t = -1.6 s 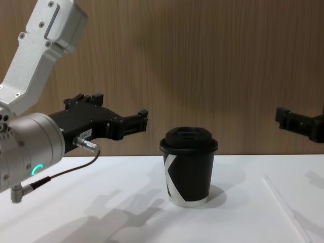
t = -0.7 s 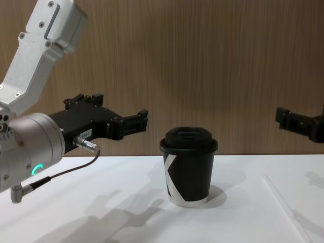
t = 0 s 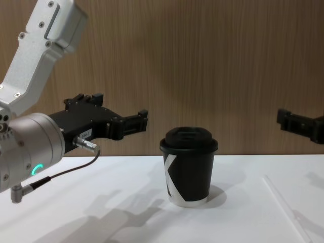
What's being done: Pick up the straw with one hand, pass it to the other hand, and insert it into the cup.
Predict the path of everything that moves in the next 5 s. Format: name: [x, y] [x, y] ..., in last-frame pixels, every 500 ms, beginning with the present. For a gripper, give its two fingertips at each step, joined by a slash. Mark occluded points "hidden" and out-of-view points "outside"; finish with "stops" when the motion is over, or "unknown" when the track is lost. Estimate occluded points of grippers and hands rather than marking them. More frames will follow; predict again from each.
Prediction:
white wrapped straw: [288, 210] [288, 210] [288, 210] [288, 210] [288, 210] [288, 210] [288, 210] [288, 210] [288, 210] [275, 211] [267, 209]
right gripper: [280, 116]/[323, 109] [280, 141]/[323, 131] [280, 165]/[323, 153] [279, 190]/[323, 176] [276, 210]/[322, 195] [274, 219]/[320, 206] [273, 223]/[321, 213] [271, 227]/[318, 217] [273, 229]/[312, 221] [285, 227]/[304, 223] [294, 224]/[300, 222]

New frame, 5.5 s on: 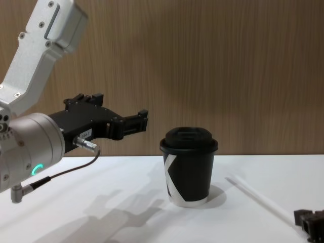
white wrapped straw: [271, 204] [286, 166] [299, 135] [299, 111] [272, 109] [263, 106] [261, 104] stops
left gripper: [99, 98]/[144, 115] [99, 98]/[144, 115] [99, 98]/[144, 115] [99, 98]/[144, 115] [99, 98]/[144, 115] [101, 98]/[145, 114] [110, 96]/[154, 109] [126, 95]/[168, 101] [154, 96]/[193, 89] [173, 97]/[211, 82] [185, 97]/[222, 78]
right gripper: [297, 218]/[302, 217] [317, 187]/[320, 185] [323, 164]/[323, 163] [323, 149]/[323, 148] [323, 147]/[323, 145] [317, 145]/[320, 142] [316, 143]/[320, 140] stops

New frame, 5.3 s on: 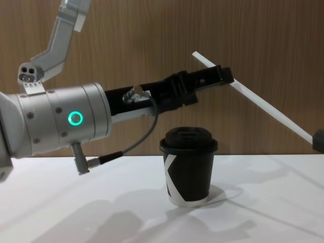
white wrapped straw: [260, 102] [260, 102] [260, 102] [260, 102] [260, 102] [260, 101] [255, 100] [249, 100] [236, 73] [222, 48] [210, 32]
left gripper: [193, 98]/[230, 75] [202, 100]/[238, 76] [213, 96]/[249, 69] [218, 93]/[252, 67] [226, 88]/[247, 70] [233, 81]/[239, 75] [233, 77]/[237, 74] [231, 74]/[235, 71] [224, 46]/[227, 44] [215, 14]/[217, 13] [207, 0]/[209, 0]
right gripper: [315, 141]/[318, 138] [315, 141]/[318, 138] [315, 141]/[318, 138] [315, 141]/[318, 138] [315, 141]/[318, 138] [315, 141]/[318, 138] [307, 147]/[321, 132] [297, 154]/[323, 124] [293, 160]/[323, 120] stops

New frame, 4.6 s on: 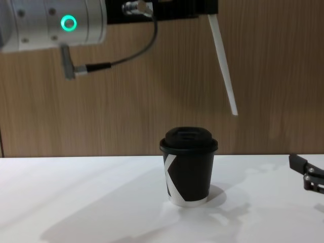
white wrapped straw: [219, 43] [206, 33] [190, 39] [181, 49] [181, 53] [182, 58] [183, 62] [186, 64] [188, 67] [190, 70] [190, 76]
left gripper: [213, 8]/[215, 7] [203, 1]/[206, 0] [189, 5]/[192, 4] [181, 15]/[185, 15] [182, 21]/[185, 21] [182, 27]/[186, 27] [184, 31]/[188, 31] [187, 34]/[190, 33] [188, 36]/[192, 36] [191, 40]/[194, 39] [191, 45]/[194, 45]

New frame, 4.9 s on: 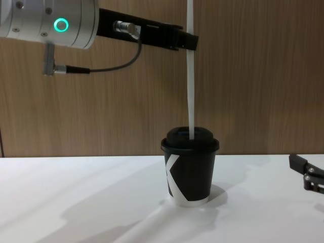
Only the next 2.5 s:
white wrapped straw: [191, 73] [187, 84] [184, 118] [184, 134] stops
left gripper: [191, 43]/[195, 43] [188, 55]/[192, 55] [178, 60]/[198, 64] [170, 62]/[205, 69] [167, 51]/[202, 51] [158, 51]/[196, 50]
right gripper: [293, 161]/[323, 120] [293, 161]/[323, 120] [293, 161]/[323, 120] [293, 161]/[323, 120] [289, 131]/[323, 99] [282, 72]/[323, 56]

